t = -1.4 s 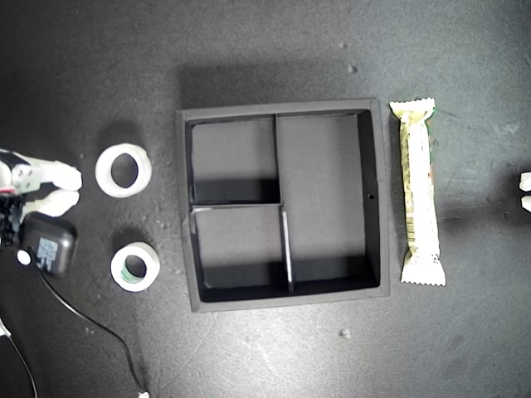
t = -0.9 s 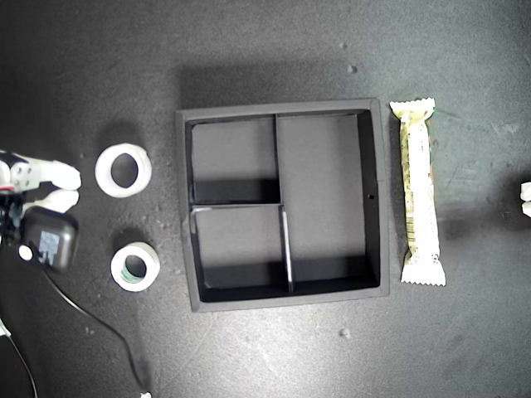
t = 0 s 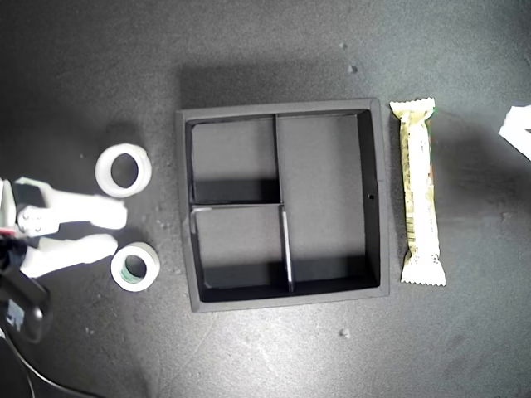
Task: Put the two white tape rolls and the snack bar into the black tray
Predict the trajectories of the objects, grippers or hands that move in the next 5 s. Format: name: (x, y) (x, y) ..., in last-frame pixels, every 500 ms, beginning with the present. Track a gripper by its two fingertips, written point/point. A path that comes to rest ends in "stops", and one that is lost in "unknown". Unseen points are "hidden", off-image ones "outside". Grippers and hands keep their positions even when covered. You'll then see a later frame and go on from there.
white tape roll: (124, 170) (118, 168) (112, 166) (113, 164) (146, 160) (183, 157) (197, 160) (203, 163) (219, 163) (229, 165) hidden
yellow wrapped snack bar: (419, 192) (419, 192) (419, 192) (419, 192) (419, 192) (419, 192) (425, 192) (432, 190) (430, 221) (388, 261) (345, 239)
robot's left gripper: (121, 235)/(125, 220) (118, 206)/(127, 178) (101, 203)/(111, 179) (108, 180)/(108, 178) (148, 172)/(150, 169) (178, 178)/(180, 175) (175, 179)/(176, 176) (185, 185)/(187, 183) (185, 185)/(186, 183) (217, 190)/(219, 188) (200, 188)/(213, 167)
robot's right gripper: (496, 130)/(496, 130) (501, 124)/(501, 124) (498, 130)/(498, 130) (520, 126)/(520, 126) outside (458, 217)/(454, 214) (448, 214)/(422, 209) (433, 187)/(413, 182) (438, 209)/(433, 209) (353, 267)/(348, 267) (352, 260)/(327, 262)

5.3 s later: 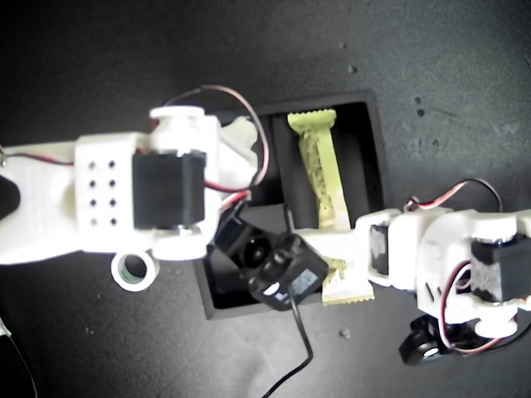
white tape roll with green core: (135, 267) (135, 267) (135, 267) (135, 267) (135, 267) (131, 261) (127, 255) (123, 259) (154, 260) (240, 257) (235, 261)
robot's left gripper: (202, 188)/(226, 150) (112, 258)/(132, 221) (121, 321)/(134, 294) (124, 315)/(136, 289) (126, 315)/(138, 290) (128, 295)/(136, 276) (115, 273)/(122, 253) (104, 264)/(105, 259) (200, 298)/(202, 296) (228, 278)/(230, 273) (209, 295)/(231, 264)
robot's right gripper: (369, 235)/(311, 234) (448, 158)/(410, 138) outside outside outside outside outside outside outside (496, 204)/(496, 203) (492, 206)/(492, 205)

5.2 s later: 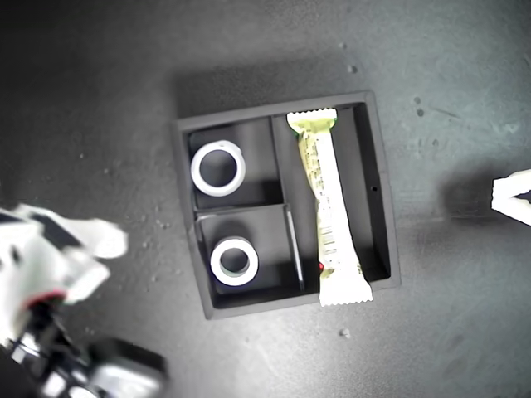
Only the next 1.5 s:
robot's left gripper: (115, 268)/(121, 256) (54, 219)/(54, 219) (63, 212)/(63, 212) (63, 214)/(63, 211)
robot's right gripper: (489, 203)/(489, 202) (521, 190)/(521, 186) (522, 192)/(522, 186) (522, 195)/(522, 189)

